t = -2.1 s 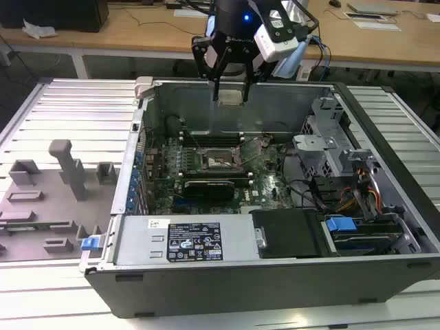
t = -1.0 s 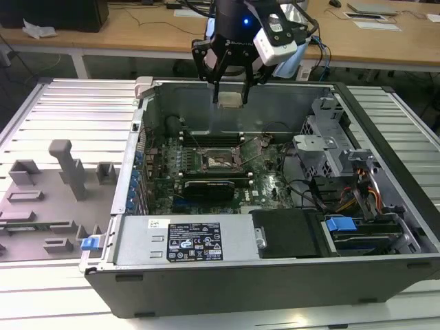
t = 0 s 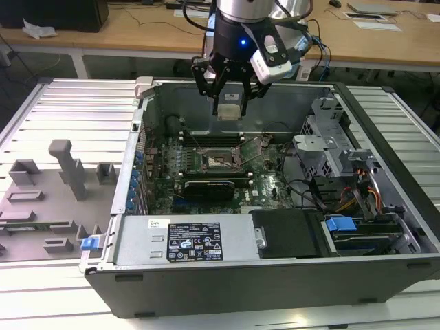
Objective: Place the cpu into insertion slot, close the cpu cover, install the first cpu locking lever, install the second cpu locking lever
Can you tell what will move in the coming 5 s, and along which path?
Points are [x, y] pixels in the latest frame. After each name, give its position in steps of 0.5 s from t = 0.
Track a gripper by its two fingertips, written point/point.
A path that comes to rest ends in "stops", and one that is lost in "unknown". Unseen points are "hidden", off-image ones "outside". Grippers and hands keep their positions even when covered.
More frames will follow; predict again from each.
silver square CPU: [229, 112] [228, 119] [227, 125] [227, 131] [227, 132] [228, 134] stops
gripper: [241, 116]/[217, 115] [240, 121]/[217, 121] [239, 130]/[217, 130] [239, 133]/[217, 132] [240, 135]/[218, 132] [240, 137]/[219, 132] [241, 138]/[220, 132] [241, 140]/[221, 132] [241, 142]/[223, 132] stops

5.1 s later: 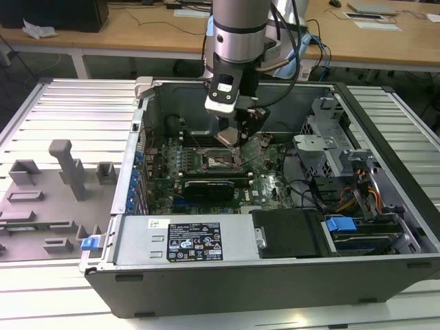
silver square CPU: [229, 137] [229, 137] [229, 138] [230, 139] [231, 139] [231, 140] [231, 141] [230, 144] [229, 147] [228, 148] [226, 149]
gripper: [241, 144]/[225, 133] [241, 146]/[227, 133] [240, 147]/[228, 134] [240, 148]/[230, 134] [239, 150]/[231, 135] [238, 151]/[232, 136] [237, 153]/[233, 138] [236, 157]/[233, 142] [234, 159]/[232, 144] [233, 160]/[230, 145] [230, 159]/[227, 145]

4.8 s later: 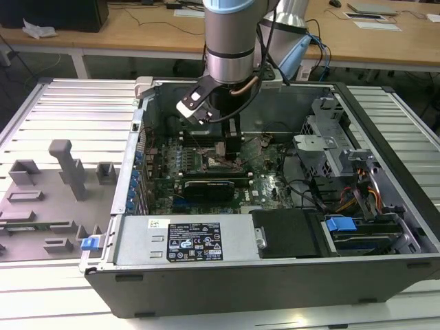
silver square CPU: [227, 148] [224, 150] [222, 151] [221, 153] [220, 155] stops
gripper: [231, 159]/[229, 145] [228, 160]/[226, 146] [225, 162]/[223, 148] [224, 164]/[222, 150] [224, 164]/[222, 150] stops

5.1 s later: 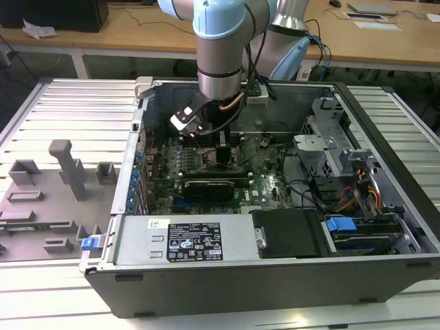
gripper: [223, 168]/[222, 153] [223, 168]/[222, 152] [224, 166]/[222, 150] [224, 166]/[222, 150] [223, 161]/[222, 156] [223, 158]/[223, 158] [222, 158]/[222, 158] [222, 158]/[222, 158] [221, 159]/[221, 159] [222, 158]/[222, 158] [222, 154]/[222, 153]

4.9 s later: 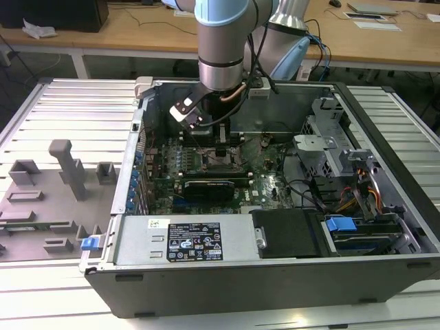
gripper: [222, 155]/[222, 154] [223, 149]/[223, 148] [223, 144]/[223, 143] [223, 143]/[223, 143] [223, 143]/[223, 143] [223, 143]/[223, 143] [227, 143]/[227, 143] [232, 143]/[232, 143] [233, 141]/[233, 141] [234, 141]/[234, 140] [239, 141]/[239, 140]

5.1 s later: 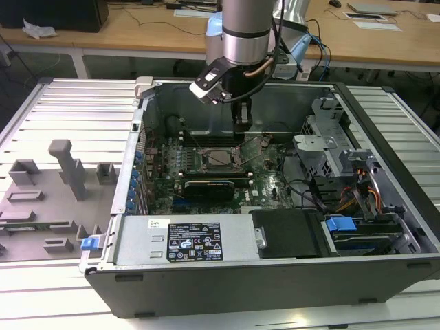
gripper: [240, 141]/[240, 140] [245, 141]/[245, 140] [253, 140]/[253, 140] [261, 140]/[261, 140] [269, 141]/[269, 141] [270, 144]/[270, 144] [270, 147]/[270, 146] [266, 147]/[266, 147] [262, 147]/[262, 147] [261, 147]/[261, 147] [258, 147]/[258, 147]

